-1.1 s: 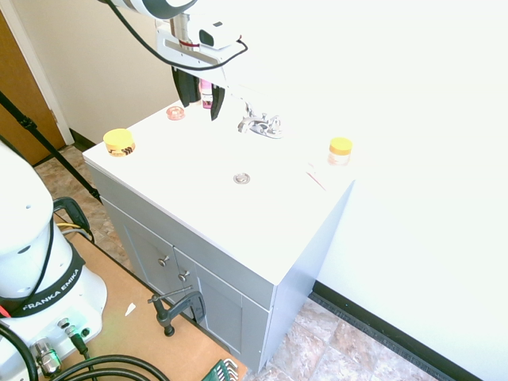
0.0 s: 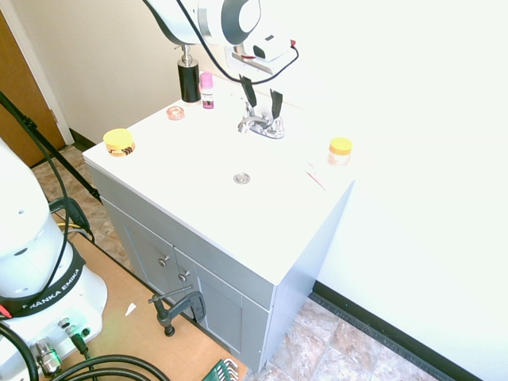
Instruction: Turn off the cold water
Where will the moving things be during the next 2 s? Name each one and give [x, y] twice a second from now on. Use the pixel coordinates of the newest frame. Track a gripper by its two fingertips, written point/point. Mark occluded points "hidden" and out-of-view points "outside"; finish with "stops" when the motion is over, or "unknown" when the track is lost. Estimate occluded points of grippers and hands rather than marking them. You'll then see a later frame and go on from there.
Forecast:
robot gripper: [254, 106]/[275, 119] [263, 120]/[284, 132] [272, 128]/[292, 140] [268, 123]/[288, 136] [263, 117]/[283, 130]

